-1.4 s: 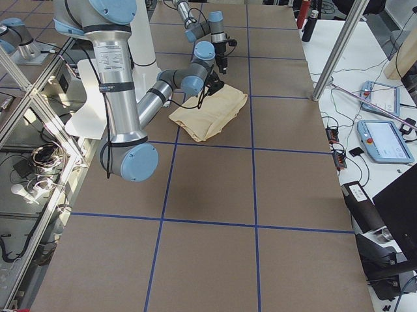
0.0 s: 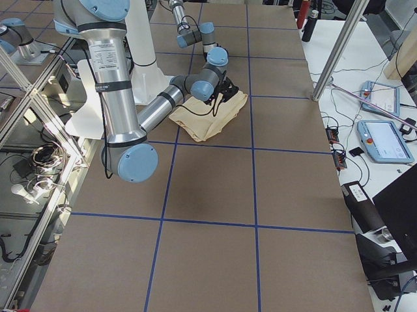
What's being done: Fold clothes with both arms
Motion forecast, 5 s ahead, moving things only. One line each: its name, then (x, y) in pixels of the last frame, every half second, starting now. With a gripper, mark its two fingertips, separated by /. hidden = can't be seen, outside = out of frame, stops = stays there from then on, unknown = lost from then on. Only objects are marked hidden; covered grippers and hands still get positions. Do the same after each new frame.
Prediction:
pale yellow shirt: (208, 111) (220, 103) (231, 96) (237, 92) stops
robot's left gripper: (215, 83)/(216, 83) (236, 76)/(236, 77) (267, 72)/(267, 72) (270, 59)/(274, 60) (266, 49)/(268, 50) (264, 47)/(267, 47) (264, 47)/(267, 48) (263, 48)/(266, 48) (263, 48)/(266, 49) (262, 49)/(265, 49) (240, 59)/(245, 58)
robot's right gripper: (223, 94)/(210, 104) (223, 93)/(210, 103) (222, 88)/(211, 99) (212, 91)/(201, 101) (209, 94)/(196, 100) (210, 95)/(198, 101) (212, 98)/(199, 103) (211, 99)/(200, 104) (207, 102)/(203, 103) stops

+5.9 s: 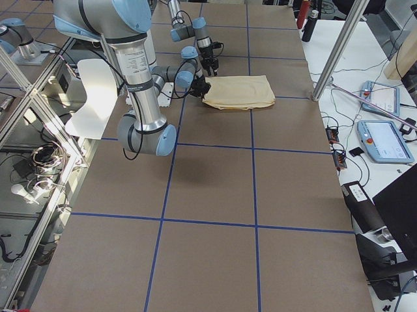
pale yellow shirt: (237, 92) (237, 92) (236, 92) (232, 91) (229, 89) (229, 89) (233, 89) (237, 89) (241, 90) stops
robot's left gripper: (210, 76)/(216, 76) (205, 77)/(210, 78) (202, 78)/(207, 79) (206, 78)/(206, 78) (201, 68)/(201, 68) (199, 59)/(199, 59) (227, 60)/(227, 60) (245, 61)/(246, 61) (251, 68)/(252, 68) (257, 63)/(263, 63) (258, 55)/(265, 56)
robot's right gripper: (204, 99)/(203, 100) (204, 99)/(203, 99) (204, 99)/(203, 100) (204, 100)/(203, 100) (201, 98)/(201, 98) (201, 88)/(200, 88) (227, 87)/(226, 87) (247, 90)/(246, 90) (256, 94)/(256, 94) (276, 91)/(268, 95) (286, 97)/(274, 106)

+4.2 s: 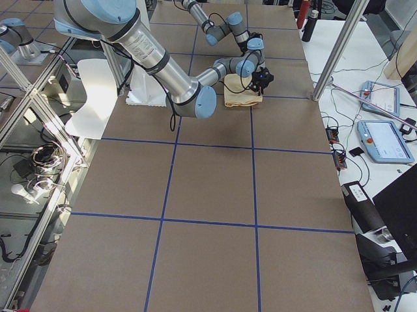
robot's left gripper: (253, 68)/(256, 68) (258, 61)/(265, 61) (258, 48)/(262, 50) (258, 25)/(256, 29) (257, 1)/(251, 7) outside outside stops
robot's right gripper: (262, 94)/(260, 95) (282, 90)/(271, 96) (288, 106)/(277, 116) (290, 133)/(283, 149) (279, 167)/(280, 188) (265, 188)/(269, 210) (251, 197)/(254, 219) (247, 194)/(250, 216) (241, 189)/(244, 211) (240, 189)/(243, 211) (238, 189)/(240, 211)

